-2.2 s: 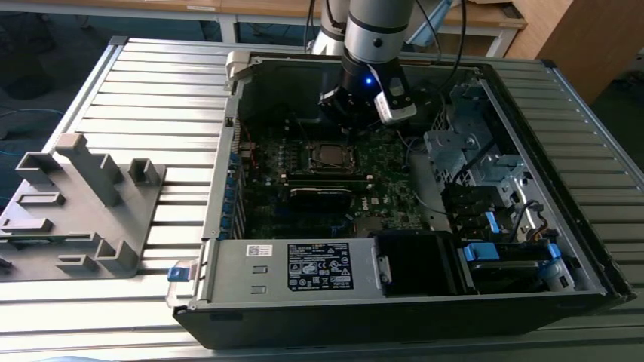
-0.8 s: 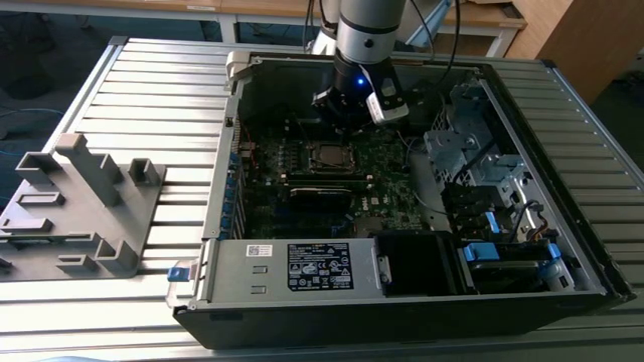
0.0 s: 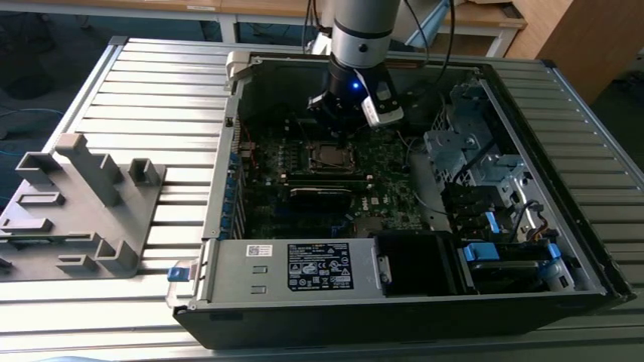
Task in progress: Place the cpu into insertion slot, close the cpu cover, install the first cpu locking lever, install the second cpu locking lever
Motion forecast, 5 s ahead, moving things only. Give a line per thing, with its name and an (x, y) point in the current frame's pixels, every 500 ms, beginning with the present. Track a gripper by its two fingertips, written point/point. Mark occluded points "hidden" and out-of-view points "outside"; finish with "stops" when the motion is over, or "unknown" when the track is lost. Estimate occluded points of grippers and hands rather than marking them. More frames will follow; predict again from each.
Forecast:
metal CPU locking lever: (342, 155) (340, 157) (339, 158) (337, 160) (336, 161) (335, 161) stops

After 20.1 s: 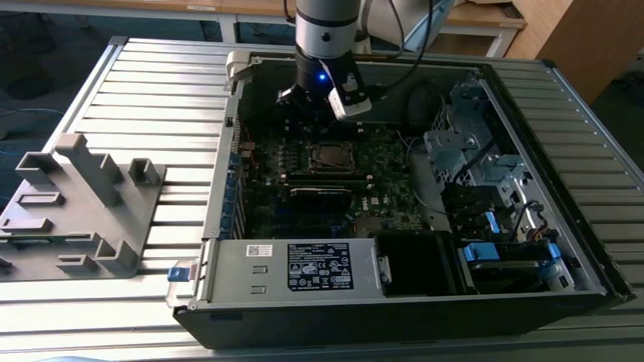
gripper: (319, 141)/(318, 141) (318, 141)/(318, 141) (318, 140)/(318, 140) (318, 140)/(318, 140) (317, 140)/(316, 140) (315, 140)/(314, 140) (314, 138)/(314, 138) (314, 137)/(314, 137) (309, 137)/(309, 137) (304, 137)/(304, 137) (301, 137)/(301, 137)

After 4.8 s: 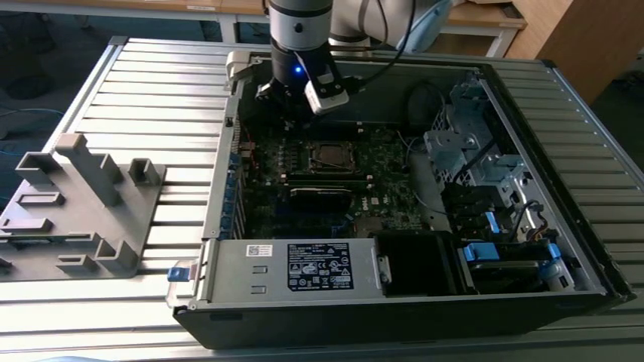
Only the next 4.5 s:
gripper: (303, 137)/(302, 137) (300, 137)/(300, 137) (299, 134)/(299, 134) (297, 132)/(296, 132) (296, 129)/(296, 129) (296, 127)/(295, 127) (293, 127)/(293, 127) (292, 125)/(292, 125) stops

